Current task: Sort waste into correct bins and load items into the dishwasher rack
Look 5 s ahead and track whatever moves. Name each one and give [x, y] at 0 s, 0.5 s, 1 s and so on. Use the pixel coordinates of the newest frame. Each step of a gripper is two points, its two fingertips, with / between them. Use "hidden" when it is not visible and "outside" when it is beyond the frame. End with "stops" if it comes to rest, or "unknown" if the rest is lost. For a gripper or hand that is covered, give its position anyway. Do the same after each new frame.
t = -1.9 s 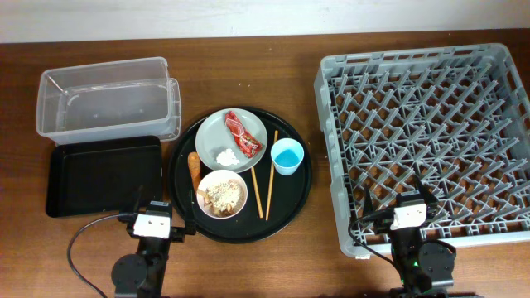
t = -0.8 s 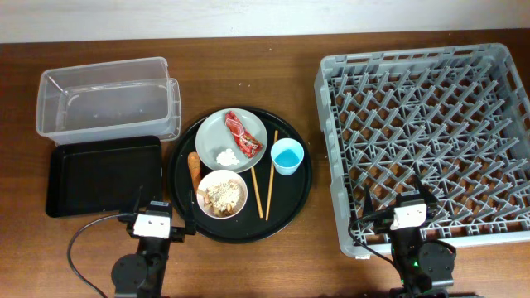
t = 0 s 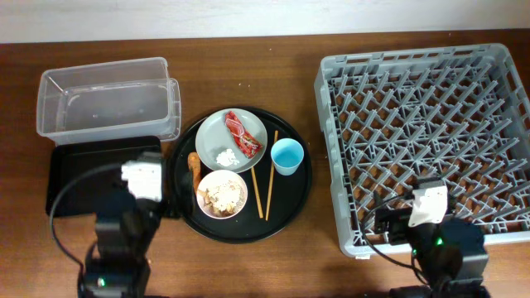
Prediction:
crumpled white tissue: [227, 157] [227, 157] hidden hidden hidden hidden hidden [143, 102] stops
red wrapper: [243, 135] [243, 135] [243, 135] [243, 135] [243, 135] [243, 135] [246, 136] [239, 125] [155, 109] [132, 107] [131, 107]
robot's left gripper: [145, 168]/[190, 173] [168, 141]/[208, 145] [212, 149]/[242, 156] [221, 156]/[235, 158] [168, 96]/[168, 96] [137, 89]/[169, 87] [218, 129]/[247, 129] [245, 136]/[245, 136] [112, 98]/[121, 94] [178, 106]/[205, 106] [261, 151]/[284, 161]
robot's right gripper: [376, 192]/[422, 184] [364, 193]/[407, 180] [362, 192]/[402, 181] [362, 193]/[399, 183] [362, 193]/[400, 183] [362, 194]/[400, 184] [362, 194]/[400, 184] [362, 194]/[400, 184] [362, 194]/[400, 184] [359, 195]/[400, 184] [356, 196]/[397, 184]

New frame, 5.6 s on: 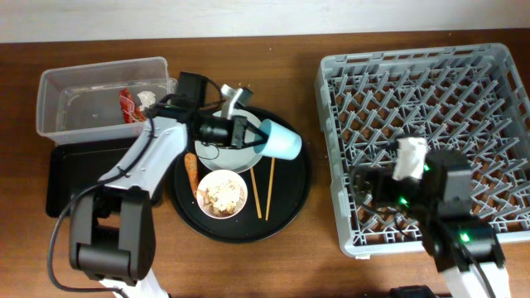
blue cup: [278, 141] [301, 154] [301, 156] [369, 143] [457, 190] stops
pale pink bowl: [222, 194] [222, 194] [222, 194] [222, 194] [222, 194] [222, 194] [222, 194] [226, 194] [220, 188] [183, 168] [142, 163]
rice and food scraps: [222, 197] [222, 197] [222, 197] [222, 197] [222, 197] [222, 197] [222, 197] [225, 198] [220, 192] [183, 173] [137, 172]
orange carrot: [192, 175] [192, 175] [192, 175] [192, 175] [192, 175] [192, 175] [192, 175] [192, 175] [193, 168] stops
robot's left gripper: [269, 140]/[269, 140] [294, 151]/[294, 151] [300, 154]/[300, 154] [191, 148]/[224, 145] [165, 148]/[204, 146] [175, 154]/[213, 151] [232, 175]/[264, 181] [247, 196]/[259, 198] [243, 198]/[243, 198] [228, 179]/[228, 179] [152, 155]/[152, 155]
robot's right gripper: [350, 170]/[389, 166] [309, 172]/[322, 151] [311, 170]/[317, 157] [364, 156]/[382, 155] [464, 182]/[486, 199] [396, 150]/[428, 158] [363, 161]/[396, 160] stops

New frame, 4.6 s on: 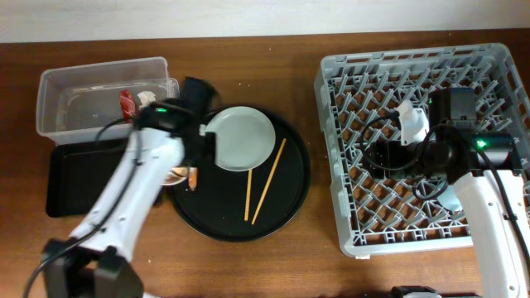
pale pink bowl: [170, 161] [132, 164] [123, 158] [123, 158] [121, 157] [180, 170] [237, 185] [245, 189] [260, 171] [312, 98] hidden
rice and food scraps: [171, 166] [125, 174] [123, 190] [123, 190] [123, 190] [118, 188] [114, 186] stops
robot's left gripper: [200, 160]/[200, 160] [145, 156]/[145, 156] [130, 156]/[130, 156] [129, 156]/[129, 156] [126, 154]/[126, 154] [205, 160]/[205, 160] [248, 197]/[264, 206] [165, 178]/[196, 175] [150, 180]/[185, 175] stops
robot's right gripper: [363, 162]/[396, 161] [363, 163]/[396, 161] [363, 164]/[396, 162] [363, 164]/[396, 162] [363, 165]/[396, 164] [363, 165]/[396, 164] [362, 165]/[398, 163] [295, 169]/[323, 157] [270, 183]/[271, 183] [412, 76]/[413, 76] [525, 114]/[525, 114]

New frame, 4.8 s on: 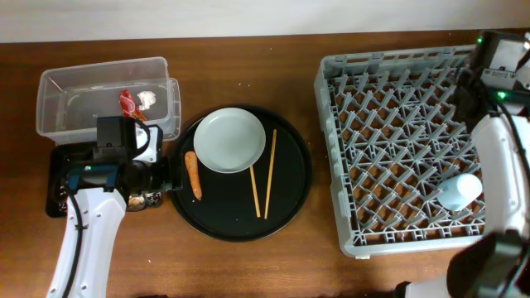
pale pink bowl: hidden [513, 113] [467, 127] stops
light grey plate: [229, 140] [229, 140] [229, 140] [229, 140] [232, 145] [247, 118] hidden hidden [412, 104] stops
wooden chopstick: [270, 174] [270, 174] [270, 174] [270, 174] [266, 173] [266, 173] [266, 173] [266, 173] [267, 173] [281, 173] [338, 174]
robot's right gripper: outside [517, 122]/[517, 122] [438, 116]/[472, 121] [256, 128]/[278, 123] [264, 140]/[264, 140] [381, 66]/[381, 66] [492, 80]/[492, 80] [396, 107]/[418, 106] [267, 152]/[286, 148] [268, 168]/[272, 167] [336, 149]/[337, 149]

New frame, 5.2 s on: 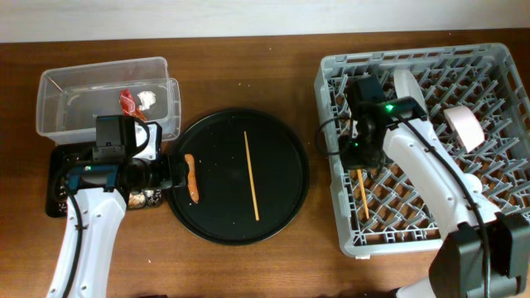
wooden chopstick: [360, 175] [353, 186] stops
wooden chopstick: [251, 175] [251, 175] [251, 176] [266, 170] [321, 146] [356, 169] [354, 178] [353, 181] stops
orange carrot: [191, 178] [191, 178] [191, 178] [193, 178] [197, 179] [197, 179] [197, 179] [197, 179] [197, 179] [199, 185] [96, 178]
robot's left gripper: [147, 175]/[187, 169] [147, 175]/[187, 169] [147, 175]/[187, 169] [147, 175]/[187, 169] [147, 176]/[187, 170] [147, 176]/[187, 170] [147, 176]/[187, 170] [179, 166]/[216, 166] [193, 173]/[209, 173] [196, 179]/[205, 179] [85, 172]/[93, 165]
robot's right gripper: [356, 162]/[356, 161] [346, 170]/[358, 169] [251, 175]/[265, 168] [253, 180]/[253, 179] [317, 144]/[318, 144] [355, 163]/[355, 163] [345, 164]/[357, 163] [392, 156]/[428, 165] stops

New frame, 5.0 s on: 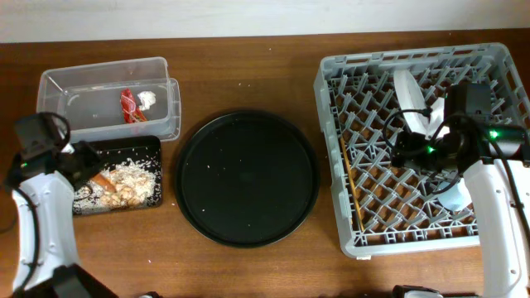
orange carrot: [96, 178] hidden hidden hidden [108, 187] stops
robot's left gripper: [85, 172]/[93, 165] [98, 192]/[113, 179] [130, 151]/[164, 141] [152, 178]/[193, 177] [140, 190]/[186, 192] [140, 190]/[186, 192] [141, 190]/[186, 193] [141, 190]/[186, 193] [141, 191]/[186, 193] [139, 186]/[185, 188] [140, 186]/[185, 190]
robot's right gripper: [391, 155]/[427, 165] [391, 155]/[427, 165] [358, 153]/[398, 153] [334, 165]/[372, 160] [364, 188]/[409, 182] [368, 189]/[413, 183] [383, 175]/[428, 174] [374, 182]/[418, 179] stops

